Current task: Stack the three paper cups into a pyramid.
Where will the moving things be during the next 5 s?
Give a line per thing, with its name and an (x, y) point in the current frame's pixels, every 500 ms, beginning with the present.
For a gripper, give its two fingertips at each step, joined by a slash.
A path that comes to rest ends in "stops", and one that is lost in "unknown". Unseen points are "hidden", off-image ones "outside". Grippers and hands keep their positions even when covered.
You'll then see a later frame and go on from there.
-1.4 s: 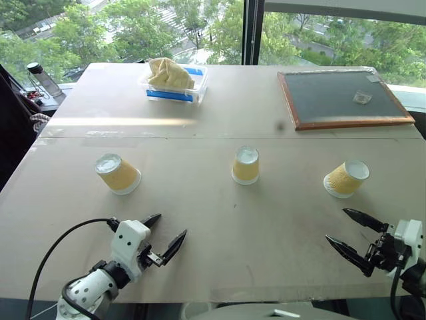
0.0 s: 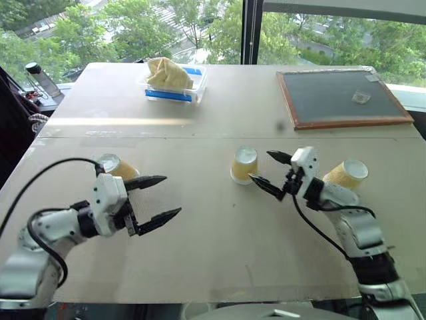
yellow paper cup: (245, 165) (245, 165) (217, 164) stops
yellow paper cup: (345, 179) (345, 179) (345, 179) (345, 179) (345, 179) (344, 178) (324, 175) (259, 164) (252, 163) (245, 163) (242, 163)
yellow paper cup: (118, 174) (118, 174) (118, 174) (118, 174) hidden hidden hidden (118, 174) (118, 174) (118, 174) (122, 166)
left gripper: (167, 177)/(182, 208) (170, 169)/(183, 200) (160, 170)/(178, 198) (194, 155)/(210, 187) (225, 148)/(236, 181) (233, 145)/(243, 179) (222, 149)/(234, 181) (179, 162)/(198, 187) (138, 165)/(166, 180) (96, 168)/(134, 172) (85, 165)/(124, 163)
right gripper: (266, 151)/(248, 174) (245, 145)/(230, 161) (219, 142)/(203, 164) (290, 131)/(267, 155) (354, 153)/(322, 165) (370, 160)/(338, 162) (336, 157)/(314, 162) (267, 145)/(250, 159) (275, 152)/(260, 173) (283, 160)/(270, 186) (287, 165)/(277, 198)

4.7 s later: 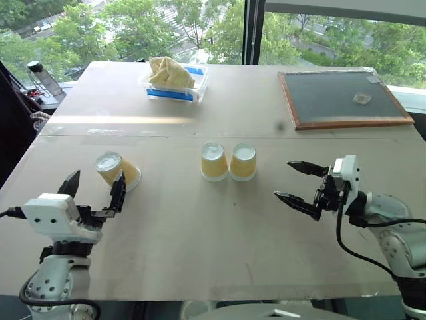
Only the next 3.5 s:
yellow paper cup: (118, 174) (126, 157) (136, 136) (146, 115) (231, 129) (227, 137) stops
left gripper: (80, 169)/(122, 169) (92, 154)/(129, 153) (110, 127)/(142, 129) (128, 100)/(154, 104) (226, 106)/(242, 127) (225, 115)/(239, 137) (221, 115)/(235, 145) (190, 163)/(205, 187)
right gripper: (287, 163)/(274, 192) (290, 163)/(280, 196) (299, 158)/(288, 192) (308, 153)/(296, 187) (325, 161)/(308, 195) (328, 163)/(310, 196) (329, 165)/(311, 199) (334, 190)/(317, 218)

